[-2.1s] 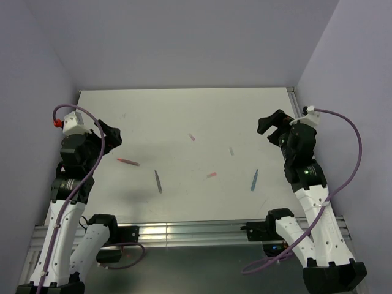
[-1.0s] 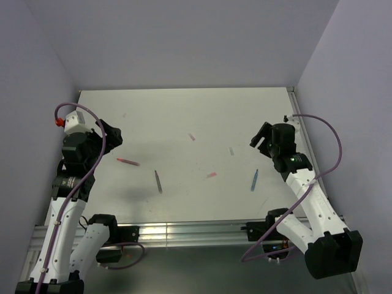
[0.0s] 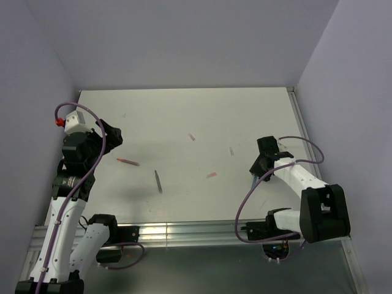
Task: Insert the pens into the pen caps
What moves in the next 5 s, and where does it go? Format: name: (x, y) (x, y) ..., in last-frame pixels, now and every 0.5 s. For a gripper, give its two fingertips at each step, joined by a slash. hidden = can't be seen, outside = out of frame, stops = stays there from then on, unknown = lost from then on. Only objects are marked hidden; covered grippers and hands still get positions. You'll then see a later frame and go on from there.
blue pen: (254, 180) (254, 180) (252, 180) (232, 158) (200, 142) (180, 140) (174, 139) (172, 138) (172, 140) (163, 141) (158, 144)
robot's left gripper: (98, 140)/(118, 130) (98, 140)/(118, 130) (101, 140)/(120, 130) (135, 140)/(149, 138) (160, 144)/(166, 146) (174, 147)/(178, 148) (177, 144)/(179, 144) (178, 145)/(179, 145) (178, 146)/(178, 146) (166, 148)/(167, 148) (161, 152)/(162, 152)
robot's right gripper: (254, 174)/(260, 177) (254, 175)/(258, 178) (255, 175)/(256, 176) (234, 147)/(235, 147) (197, 135)/(198, 135) (181, 131)/(182, 132) (174, 133)/(175, 133) (172, 131)/(173, 131) (174, 132)/(183, 134) (219, 121)/(230, 124) (230, 147)/(237, 148)

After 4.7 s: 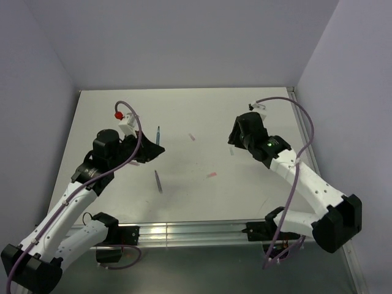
blue pen: (157, 141) (159, 147) (161, 149) (162, 150) (163, 152) (163, 152) (163, 152) (165, 152) (173, 154) (178, 155) (178, 155)
clear pen cap: (232, 151) (232, 151) (231, 151) (231, 151) (230, 150) (230, 150) (230, 150) (221, 140) (199, 130) (184, 129) (182, 130)
robot's left gripper: (162, 148)/(163, 149) (163, 155)/(164, 156) (166, 160)/(167, 161) (166, 161)/(167, 161) (166, 161)/(167, 161) (166, 161)/(167, 161) (166, 161)/(167, 161) (168, 160)/(169, 160) (180, 161)/(181, 161) (183, 162)/(184, 162) (183, 162)/(184, 162)
robot's right gripper: (230, 137)/(239, 139) (230, 147)/(236, 148) (232, 147)/(237, 147) (230, 149)/(235, 149) (229, 148)/(233, 148) (229, 149)/(233, 149) (230, 150)/(232, 150) (225, 149)/(227, 150) (192, 122)/(193, 123) (184, 125)/(185, 126) (181, 127)/(182, 127)

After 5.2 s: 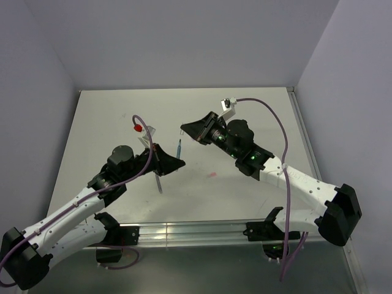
blue pen: (178, 155) (178, 155) (178, 155) (178, 155) (178, 155) (177, 155) (173, 154) (172, 152) (171, 150) (170, 148) (169, 144)
clear pen cap: (182, 130) (181, 132) (180, 135) (179, 138) (178, 140) (178, 141) (175, 141) (174, 138) (172, 135) (170, 134) (168, 130)
robot's left gripper: (183, 161)/(184, 162) (183, 162)/(184, 162) (182, 162)/(183, 163) (182, 162)/(183, 163) (182, 162)/(183, 162) (181, 162)/(182, 162) (178, 161)/(179, 161) (177, 157)/(178, 158) (176, 153)/(177, 154) (177, 154)/(178, 155) (175, 147)/(176, 148)
robot's right gripper: (182, 126)/(183, 127) (182, 129)/(183, 130) (181, 132)/(182, 132) (179, 134)/(180, 134) (178, 137)/(179, 137) (177, 140)/(178, 140) (174, 141)/(175, 141) (171, 138)/(172, 138) (169, 136)/(170, 136) (168, 135)/(170, 134) (162, 143)/(171, 140)

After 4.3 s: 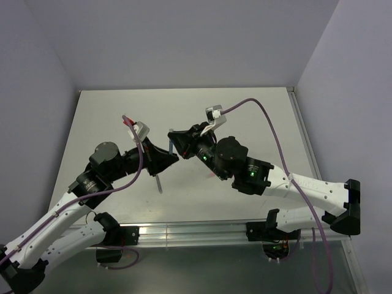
blue pen: (170, 149) (169, 146) (169, 142) (168, 139) (172, 141) (174, 143) (175, 144) (175, 146) stops
clear pen cap: (171, 135) (169, 131) (167, 128) (166, 125) (172, 127) hidden hidden hidden hidden hidden hidden
robot's left gripper: (176, 154)/(177, 155) (175, 148)/(176, 149) (175, 144)/(176, 146) (176, 145)/(177, 146) (179, 148)/(180, 149) (181, 149)/(182, 151) (181, 151)/(182, 152) (183, 152)/(184, 153) (180, 154)/(181, 156) stops
robot's right gripper: (169, 136)/(170, 135) (162, 143)/(168, 140) (167, 145)/(181, 140) (168, 128)/(182, 123) (159, 125)/(173, 120) (160, 122)/(168, 119) (165, 123)/(167, 122) (168, 125)/(170, 124) (167, 128)/(168, 128) stops

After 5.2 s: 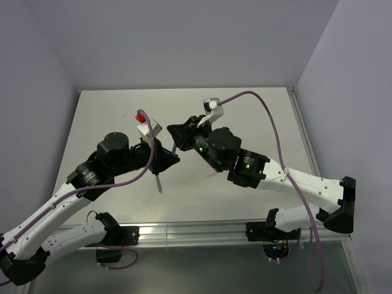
blue pen: (174, 149) (176, 147) (181, 144) (198, 140) (215, 136) (221, 137) (221, 140) (221, 140) (221, 140) (221, 140) hidden
grey-purple pen: (158, 181) (158, 181) (158, 181) (158, 181) (158, 181) (158, 181) (158, 181) (158, 181) (158, 181) (162, 175) (173, 156)
robot's left gripper: (177, 154)/(178, 155) (180, 153)/(182, 154) (180, 143)/(184, 147) (171, 134)/(180, 141) (150, 138)/(169, 141) (143, 144)/(161, 142) (142, 156)/(157, 150) (147, 175)/(157, 169) (151, 178)/(160, 173) (157, 173)/(157, 173) (169, 147)/(170, 147)
robot's right gripper: (167, 131)/(168, 131) (171, 127)/(172, 127) (172, 130)/(173, 130) (197, 117)/(198, 117) (218, 122)/(219, 122) (220, 124)/(223, 124) (221, 127)/(226, 127) (222, 128)/(228, 129) (219, 137)/(224, 137) (214, 141)/(219, 142) (196, 157)/(201, 155)

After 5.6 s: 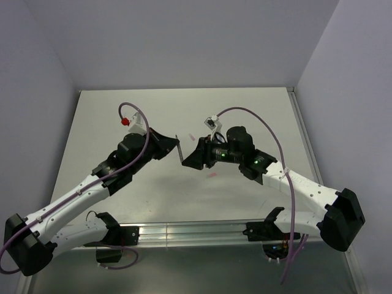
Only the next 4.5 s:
grey-purple pen: (179, 149) (184, 149) (186, 150) (197, 145) (221, 136) (232, 134) (233, 136) (234, 138) (235, 140) (234, 143)
robot's left gripper: (176, 140)/(177, 140) (182, 139)/(182, 139) (185, 140)/(185, 140) (182, 142)/(186, 140) (174, 131)/(182, 127) (184, 139)/(192, 135) (186, 134)/(193, 131) (187, 137)/(192, 134) (187, 137)/(191, 135) (190, 135)/(190, 135)
robot's right gripper: (182, 163)/(188, 160) (179, 162)/(184, 160) (180, 158)/(181, 158) (184, 157)/(185, 157) (219, 137)/(221, 137) (226, 139)/(228, 139) (227, 142)/(228, 142) (228, 143)/(230, 143) (229, 147)/(230, 147) (228, 148)/(229, 148)

